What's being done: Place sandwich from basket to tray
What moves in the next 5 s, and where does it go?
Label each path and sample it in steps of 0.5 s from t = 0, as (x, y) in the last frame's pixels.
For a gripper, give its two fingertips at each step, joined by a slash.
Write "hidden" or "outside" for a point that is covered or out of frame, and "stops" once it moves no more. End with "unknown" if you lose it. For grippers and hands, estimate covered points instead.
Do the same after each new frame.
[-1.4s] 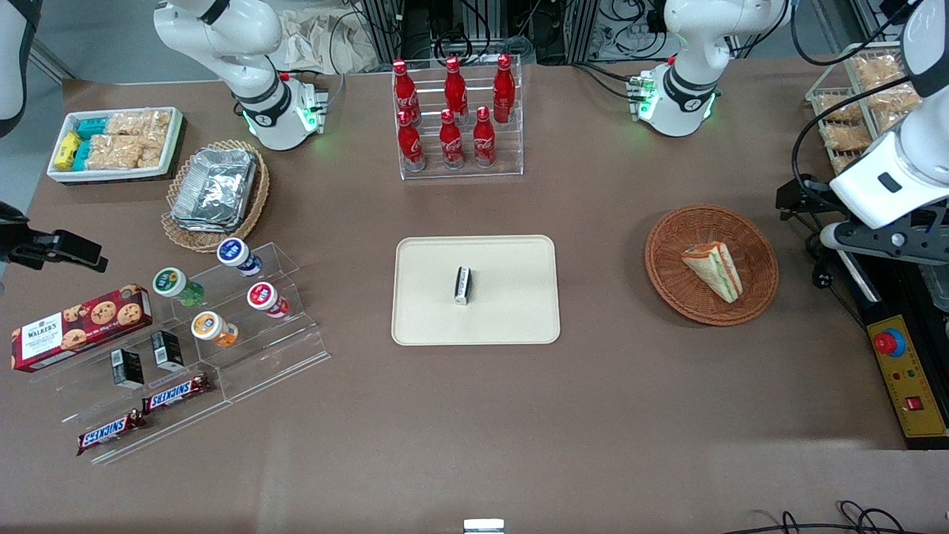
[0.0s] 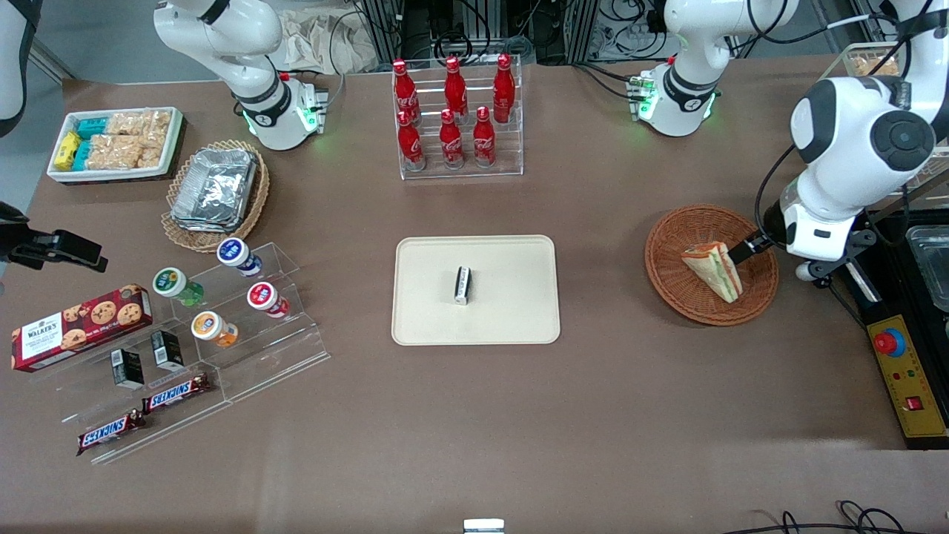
wrapped triangular sandwich: (715, 270) (715, 270) (715, 270) (718, 270) (731, 269) (755, 256) (704, 246) hidden hidden hidden hidden
gripper: (735, 260)/(771, 237) (721, 272)/(749, 246) (704, 278)/(729, 254) (702, 276)/(716, 263) (714, 273)/(721, 267) (755, 253)/(764, 248) (710, 227)/(721, 225) (585, 225)/(594, 226) (538, 269)/(546, 270) (537, 292)/(544, 292) (532, 291)/(543, 291)

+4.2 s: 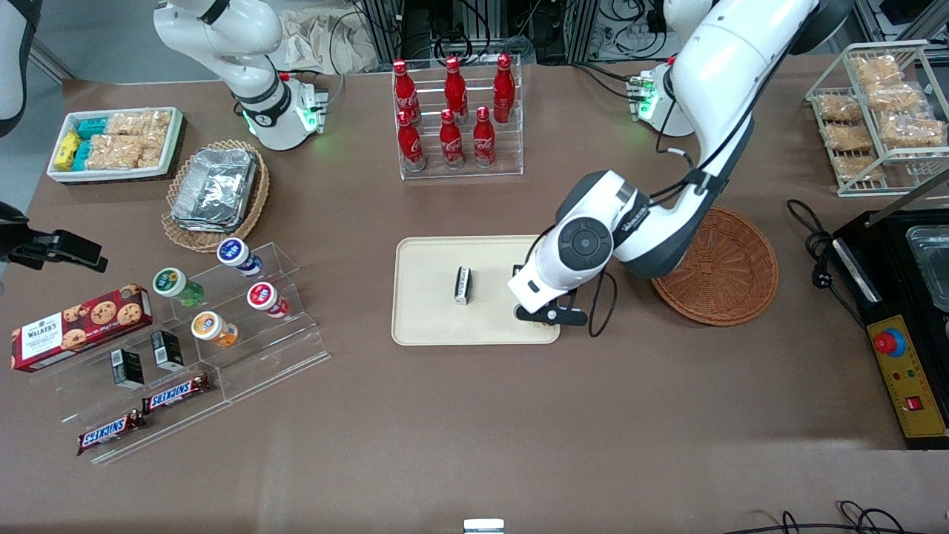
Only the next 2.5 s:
gripper: (536, 282)/(543, 283) (537, 292)/(544, 292) (522, 288)/(545, 288) (523, 295)/(565, 293) (598, 266)/(651, 254) (758, 195)/(825, 196)

